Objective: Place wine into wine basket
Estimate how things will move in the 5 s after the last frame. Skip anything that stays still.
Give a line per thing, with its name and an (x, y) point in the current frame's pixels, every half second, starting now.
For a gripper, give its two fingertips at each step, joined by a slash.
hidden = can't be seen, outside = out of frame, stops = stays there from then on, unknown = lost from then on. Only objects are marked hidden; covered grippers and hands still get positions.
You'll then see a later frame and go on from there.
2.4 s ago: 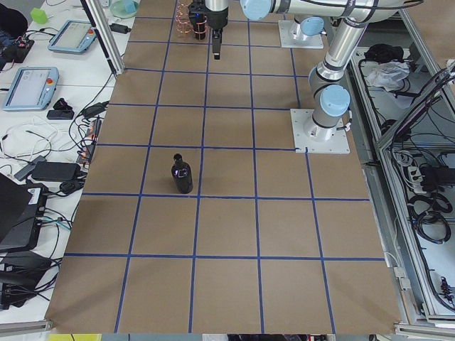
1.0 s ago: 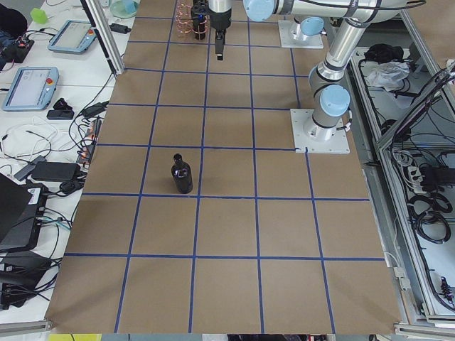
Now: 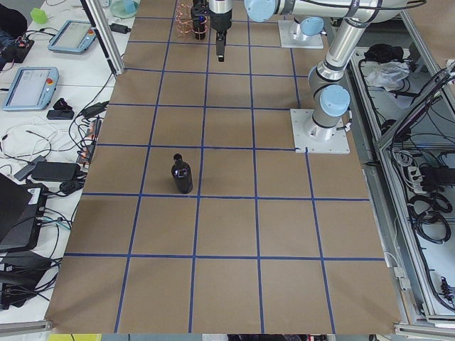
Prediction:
dark wine bottle: (182, 175) (182, 175) (182, 175) (182, 175) (182, 175) (182, 175) (182, 175) (183, 175) (183, 176) (184, 176) (184, 161)
robot's left gripper: (222, 62)/(223, 48) (215, 79)/(215, 63) (207, 114)/(208, 96) (193, 140)/(195, 120) (180, 160)/(182, 139) (173, 168)/(176, 148) (175, 169)/(177, 152) (175, 169)/(177, 154) (177, 166)/(178, 159) (179, 167)/(180, 160) (180, 161)/(181, 154)

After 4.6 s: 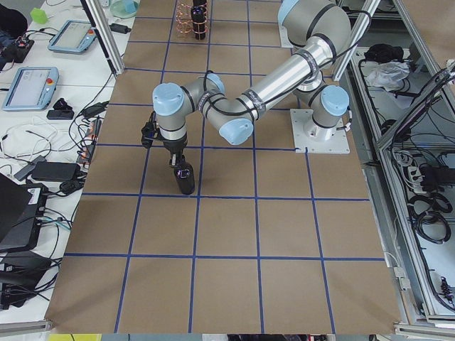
dark wine bottle: (184, 176) (184, 157) (184, 138) (187, 119) (201, 97) (211, 91) (221, 88) (231, 85) (236, 85) (240, 86) (242, 86)
robot's left gripper: (179, 167)/(180, 160) (179, 158)/(180, 151) (175, 131)/(176, 125) (180, 107)/(182, 102) (195, 87)/(196, 81) (211, 71)/(212, 66) (226, 71)/(226, 66) (229, 72)/(230, 67) (229, 72)/(229, 68) (231, 74)/(231, 68) (228, 73)/(228, 59)

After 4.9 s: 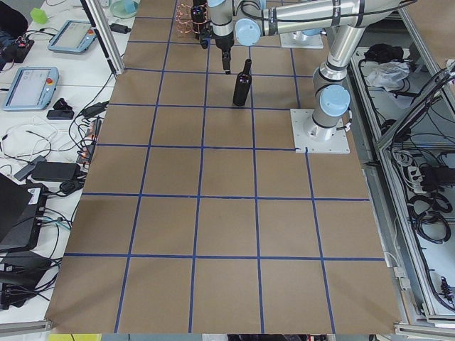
robot's left gripper: (229, 74)/(229, 62) (224, 72)/(223, 59) (211, 84)/(208, 69) (214, 105)/(211, 88) (219, 107)/(216, 90) (220, 107)/(218, 89) (220, 106)/(217, 88) (220, 104)/(218, 87) (221, 101)/(219, 84) stops
robot's right gripper: outside outside outside outside (226, 14)/(226, 4) (233, 44)/(235, 33) (237, 62)/(239, 51) (241, 73)/(242, 61) (241, 75)/(242, 63) (241, 74)/(242, 67) (241, 73)/(241, 69)

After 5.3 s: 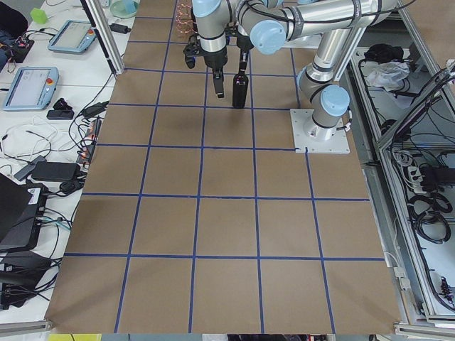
dark wine bottle: (240, 87) (233, 69) (225, 50) (212, 28) (202, 12) (198, 7) (198, 8) (198, 8) (198, 10) (198, 12) (198, 14)
robot's left gripper: (221, 97)/(220, 80) (220, 95)/(219, 78) (218, 83)/(216, 68) (220, 68)/(219, 54) stops
robot's right gripper: (241, 73)/(241, 68) (234, 59)/(235, 55) (228, 28)/(228, 24) outside outside outside outside outside outside stops

